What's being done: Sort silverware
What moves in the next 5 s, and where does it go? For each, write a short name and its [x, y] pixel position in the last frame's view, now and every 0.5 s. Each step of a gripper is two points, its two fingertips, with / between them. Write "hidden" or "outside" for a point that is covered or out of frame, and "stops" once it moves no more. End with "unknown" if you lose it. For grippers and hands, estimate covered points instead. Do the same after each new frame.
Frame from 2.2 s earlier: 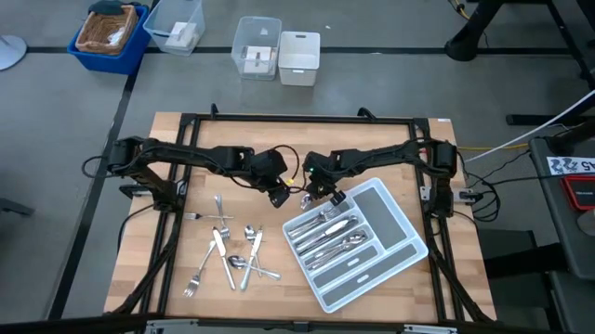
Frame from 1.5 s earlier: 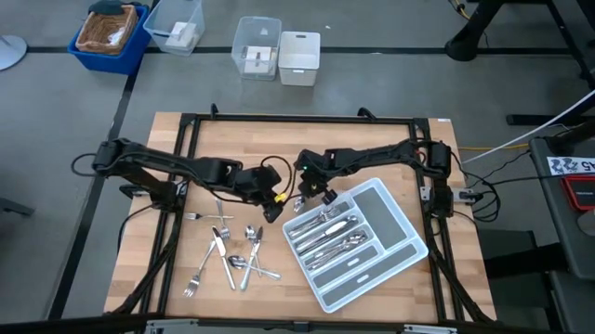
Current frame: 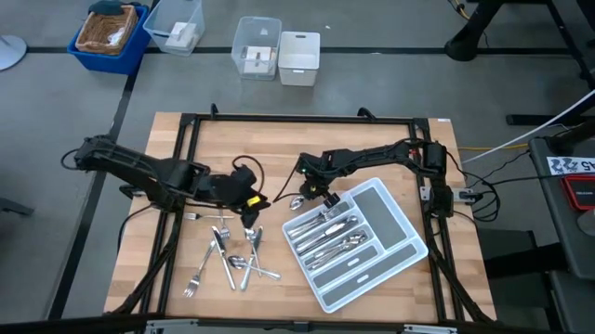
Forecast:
silver spoon: [309, 196] [297, 189] [275, 173] [258, 155] [243, 130] [239, 128] [239, 130] [239, 131] [238, 131] [236, 130] [240, 137]
robot's left gripper: [267, 199]/[270, 204] [255, 176]/[257, 182] [243, 169]/[245, 175] [227, 154]/[230, 160] [213, 144]/[215, 150] [218, 138]/[221, 146] [227, 119]/[236, 131] [239, 122]/[246, 134] [241, 124]/[244, 129] [242, 126]/[242, 127] [242, 130]/[242, 130]
robot's right gripper: [314, 194]/[313, 194] [300, 189]/[300, 189] [278, 174]/[278, 174] [261, 155]/[261, 155] [248, 131]/[248, 131] [242, 126]/[242, 126] [241, 133]/[241, 133] [241, 133]/[241, 133] [241, 132]/[241, 132] [241, 133]/[241, 133] [249, 137]/[250, 131]

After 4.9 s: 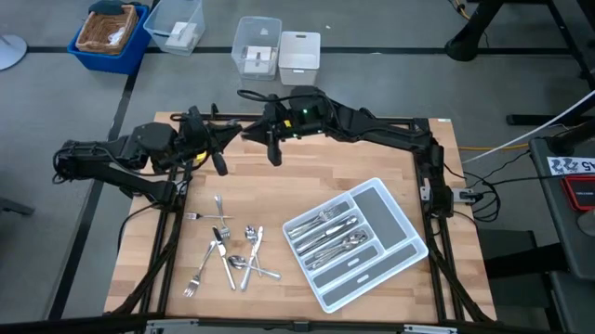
silver spoon: [236, 129] [267, 174] [323, 225] [331, 242] [335, 247] [337, 247] [339, 246] [343, 245] stops
robot's left gripper: [241, 126]/[241, 126] [272, 177]/[272, 177] [329, 227]/[329, 227] [327, 244]/[327, 244] [324, 248]/[324, 248] [324, 247]/[324, 248] [325, 248]/[325, 252] [325, 247]/[325, 253] [278, 222]/[281, 227] [226, 217]/[231, 222] [219, 215]/[225, 217]
robot's right gripper: [243, 135]/[243, 130] [308, 126]/[309, 121] [352, 143]/[353, 138] [353, 157]/[354, 153] [351, 165]/[352, 161] [343, 166]/[344, 163] [340, 166]/[341, 162] [340, 166]/[341, 162] [340, 166]/[341, 162] [335, 169]/[336, 165] [331, 168]/[332, 164]

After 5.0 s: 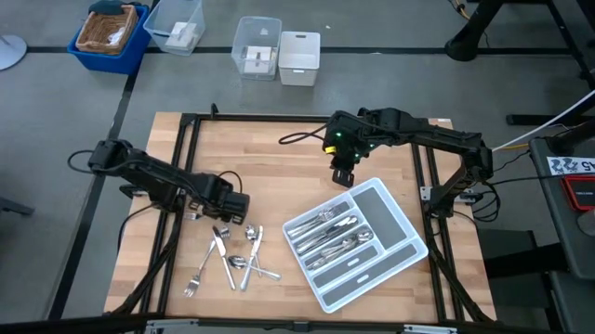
silver fork: [222, 218] [222, 218] [222, 218] [228, 216] [270, 209] [294, 192] [290, 156] [288, 141] stops
robot's left gripper: [219, 215]/[225, 217] [218, 212]/[224, 213] [220, 214]/[223, 214] [230, 211]/[230, 211] [271, 206]/[271, 206] [295, 187]/[295, 187] [290, 153]/[290, 153] [286, 135]/[286, 135] stops
robot's right gripper: [331, 168]/[332, 164] [331, 168]/[332, 164] [331, 168]/[332, 164] [337, 168]/[338, 164] [352, 159]/[353, 155] [349, 159]/[350, 155] [333, 154]/[335, 151] [307, 145]/[309, 142] [299, 155]/[301, 153] stops

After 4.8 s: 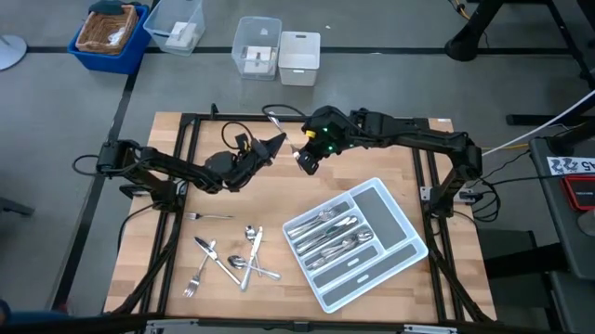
silver fork: [284, 138] [290, 147] [292, 150] [294, 153] [295, 159] [296, 162] [308, 188] [317, 210] [318, 216] [317, 220] [315, 221]
robot's left gripper: [287, 138]/[287, 138] [291, 143]/[291, 143] [294, 147]/[294, 147] [294, 147]/[294, 147] [295, 153]/[295, 153] [296, 159]/[296, 159] [302, 196]/[302, 200] [285, 228]/[286, 231] [277, 215]/[277, 218] [262, 204]/[261, 208] [258, 206]/[258, 209]
robot's right gripper: [300, 151]/[300, 151] [300, 160]/[300, 160] [301, 163]/[301, 163] [300, 163]/[301, 162] [295, 168]/[297, 162] [294, 170]/[294, 169] [306, 192]/[306, 192] [319, 203]/[319, 202] [323, 209]/[323, 209] [327, 210]/[326, 210] [324, 212]/[321, 208]

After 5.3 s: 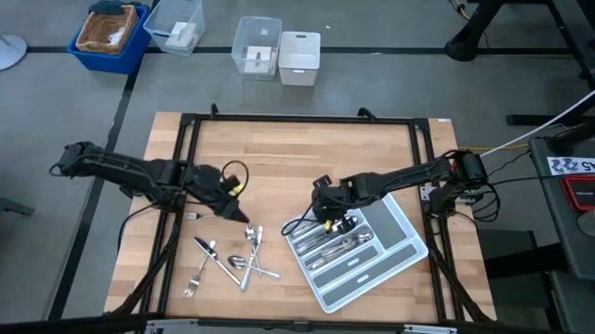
silver spoon: [254, 268] [254, 268] [254, 268] [254, 268] [254, 268] [254, 268] [257, 262] [261, 257] [275, 229] [288, 209] [291, 206]
robot's left gripper: [247, 222]/[249, 223] [247, 260]/[247, 263] [256, 270]/[255, 275] [256, 265]/[254, 271] [253, 264]/[251, 270] [256, 267]/[254, 272] [253, 267]/[253, 268] [256, 269]/[255, 270] [279, 225]/[279, 225] [292, 207]/[292, 207] [294, 205]/[294, 205]
robot's right gripper: [324, 211]/[321, 206] [324, 210]/[321, 205] [324, 209]/[322, 205] [312, 204]/[310, 198] [300, 196]/[299, 190] [300, 196]/[299, 190] [300, 196]/[299, 190] [300, 201]/[300, 195] [295, 217]/[296, 212] [296, 207]/[297, 203] [297, 206]/[299, 202]

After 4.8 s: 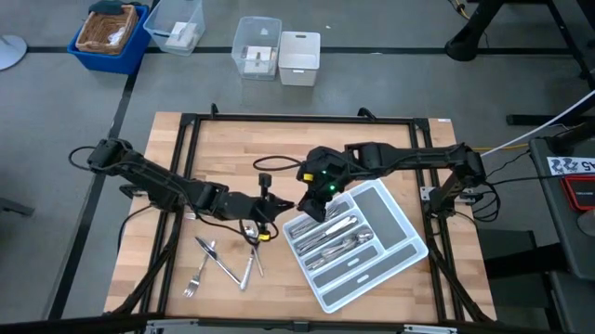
silver spoon: [291, 206] [291, 206] [291, 206] [291, 206] [291, 206] [290, 205] [288, 204] [282, 198] [272, 185] [261, 168] [258, 155]
robot's left gripper: [294, 204]/[294, 205] [294, 206]/[294, 206] [294, 206]/[294, 206] [294, 206]/[294, 206] [295, 204]/[294, 207] [293, 198]/[293, 206] [276, 207]/[276, 216] [249, 232]/[248, 238] [238, 232]/[237, 234] [243, 225]/[243, 227] [253, 210]/[254, 212]
robot's right gripper: [298, 209]/[299, 205] [297, 206]/[298, 202] [298, 220]/[299, 216] [299, 220]/[299, 219] [296, 219]/[296, 219] [296, 214]/[296, 214] [296, 213]/[296, 213] [288, 208]/[288, 208] [281, 196]/[281, 196] [272, 178]/[272, 178] [270, 164]/[270, 164]

